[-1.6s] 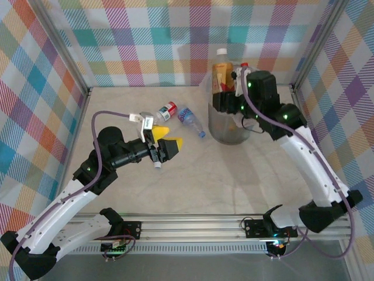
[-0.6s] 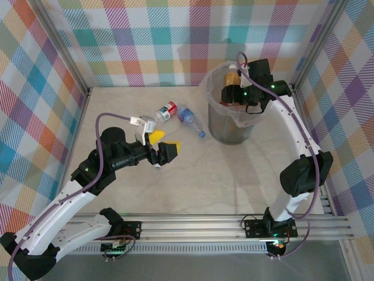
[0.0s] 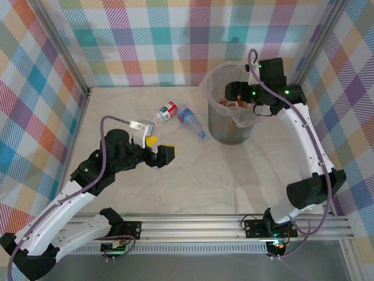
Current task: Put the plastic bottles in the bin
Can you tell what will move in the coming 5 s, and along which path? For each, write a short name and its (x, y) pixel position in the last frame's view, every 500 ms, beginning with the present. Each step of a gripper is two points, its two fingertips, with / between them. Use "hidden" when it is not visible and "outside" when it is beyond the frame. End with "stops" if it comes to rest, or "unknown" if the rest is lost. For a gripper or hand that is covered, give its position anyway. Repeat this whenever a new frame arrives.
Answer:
clear bottle with white cap: (158, 150) (158, 150) (158, 150) (158, 150) (158, 150) (158, 150) (168, 148) (186, 148) (192, 151) (193, 149) (194, 148)
robot's left gripper: (158, 139)/(175, 147) (150, 146)/(171, 150) (144, 149)/(165, 148) (148, 152)/(167, 150) (151, 153)/(167, 152) (152, 157)/(165, 155) (163, 153)/(173, 152) (184, 157)/(191, 157) (191, 159)/(197, 160) (192, 157)/(198, 158) (193, 156)/(199, 156)
robot's right gripper: (229, 91)/(248, 92) (224, 118)/(241, 117) (213, 148)/(227, 148) (207, 149)/(221, 150) (207, 149)/(221, 150) (206, 149)/(220, 151) (205, 144)/(219, 149) (196, 140)/(207, 145) (192, 140)/(201, 145) (193, 139)/(199, 143) (192, 138)/(200, 141)

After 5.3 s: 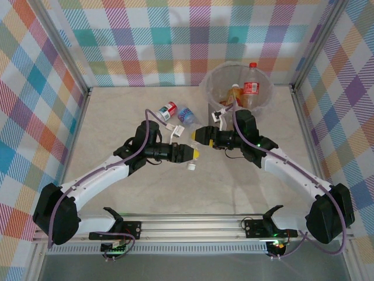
clear bottle with white cap: (194, 147) (195, 146) (210, 133) (228, 103) (236, 83) (230, 85) (229, 88) (227, 89) (225, 90) (227, 92) (228, 87)
robot's left gripper: (193, 155)/(198, 155) (194, 154)/(199, 155) (184, 147)/(192, 154) (164, 136)/(178, 146) (161, 137)/(176, 146) (159, 140)/(175, 148) stops
robot's right gripper: (192, 136)/(199, 139) (193, 135)/(198, 137) (207, 122)/(214, 122) (230, 79)/(243, 81) (239, 67)/(248, 74) (232, 71)/(240, 81) (231, 71)/(241, 83) (238, 66)/(250, 75) (222, 76)/(237, 83) (222, 82)/(232, 87) (228, 73)/(237, 79)

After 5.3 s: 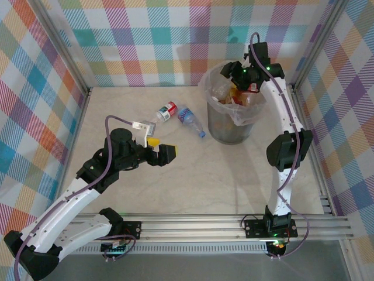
clear bottle with white cap: (224, 87) (222, 91) (225, 95) (223, 95) stops
robot's left gripper: (160, 142)/(177, 148) (160, 142)/(176, 148) (161, 143)/(177, 148) (161, 143)/(178, 148) (161, 143)/(178, 148) (162, 143)/(178, 149) (161, 143)/(178, 148) (159, 135)/(180, 136) (157, 125)/(176, 125) (174, 131)/(190, 123) (180, 122)/(194, 111)
robot's right gripper: (222, 74)/(230, 82) (219, 78)/(228, 83) (218, 87)/(229, 89) (219, 85)/(235, 87) (224, 80)/(235, 81) (218, 85)/(226, 85) (216, 83)/(228, 83) (219, 102)/(234, 100) (219, 140)/(233, 136) (219, 147)/(234, 144) (219, 148)/(234, 145)

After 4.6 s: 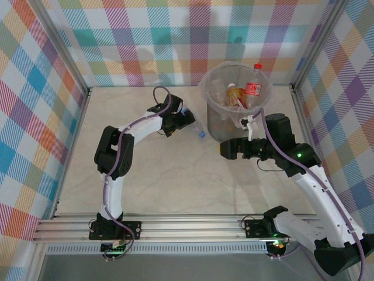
blue-label bottle with blue cap: (190, 121) (190, 121) (192, 119) (192, 122) (190, 126) (187, 131) (186, 132) (187, 131) (187, 131) (189, 129) (204, 117)
robot's left gripper: (175, 131)/(191, 121) (181, 122)/(194, 110) (184, 120)/(194, 111) (183, 122)/(192, 114) (184, 121)/(193, 113) (181, 131)/(188, 122) (180, 131)/(185, 121) (180, 130)/(186, 120) (181, 130)/(186, 120) (180, 132)/(187, 117) (170, 115)/(181, 107)
robot's right gripper: (219, 147)/(234, 145) (219, 148)/(234, 145) (220, 148)/(235, 146) (220, 145)/(235, 144) (213, 143)/(227, 144) (196, 138)/(210, 142) (186, 132)/(200, 136) (183, 130)/(195, 134) (182, 129)/(191, 133) (184, 129)/(192, 132) (199, 118)/(210, 119)

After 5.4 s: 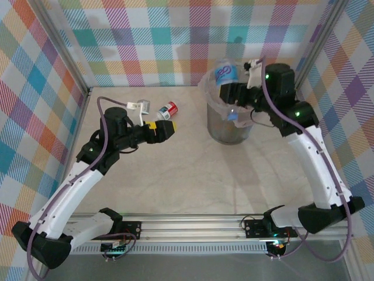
blue-label bottle with blue cap: (227, 88) (235, 86) (243, 84) (245, 88) stops
red-label water bottle with red cap: (163, 115) (163, 115) (163, 115) (163, 115) (163, 115) (163, 115) (163, 115) (165, 116) (167, 117) (173, 116) (190, 122)
robot's left gripper: (160, 125)/(175, 125) (152, 132)/(169, 135) (149, 133)/(167, 136) (147, 135)/(167, 137) (144, 130)/(163, 132) (147, 120)/(166, 125) (148, 114)/(164, 120) (151, 114)/(165, 121) (158, 118)/(166, 121) (166, 124)/(174, 121) (185, 133)/(191, 128)
robot's right gripper: (221, 88)/(234, 87) (230, 80)/(243, 79) (236, 85)/(251, 84) (238, 81)/(258, 80) (238, 89)/(259, 88) (228, 114)/(242, 112) (224, 134)/(233, 132) (223, 137)/(238, 136) (216, 137)/(231, 136) (212, 136)/(226, 136) (202, 130)/(216, 136)

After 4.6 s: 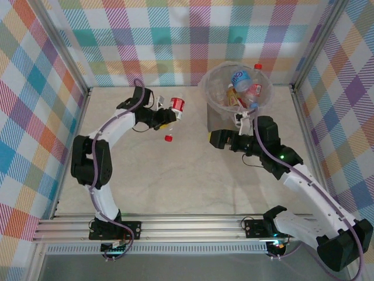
red-label water bottle with red cap: (174, 116) (193, 124) (198, 132) (200, 135) (204, 133) (219, 118) (235, 98) (237, 91) (236, 88) (233, 90) (232, 89)
robot's left gripper: (169, 125)/(177, 121) (187, 133)/(194, 128) (192, 142)/(198, 138) (195, 146)/(202, 142) (195, 147)/(204, 142) (184, 134)/(196, 141) (176, 134)/(190, 143) (175, 133)/(189, 143) (175, 138)/(190, 145) stops
robot's right gripper: (209, 135)/(224, 137) (202, 129)/(215, 136) (200, 124)/(213, 132) (198, 122)/(208, 129) (200, 123)/(206, 128) (221, 104)/(230, 107) (229, 84)/(242, 83) (231, 72)/(245, 69) (225, 77)/(240, 74) (222, 74)/(240, 70) (228, 79)/(239, 76)

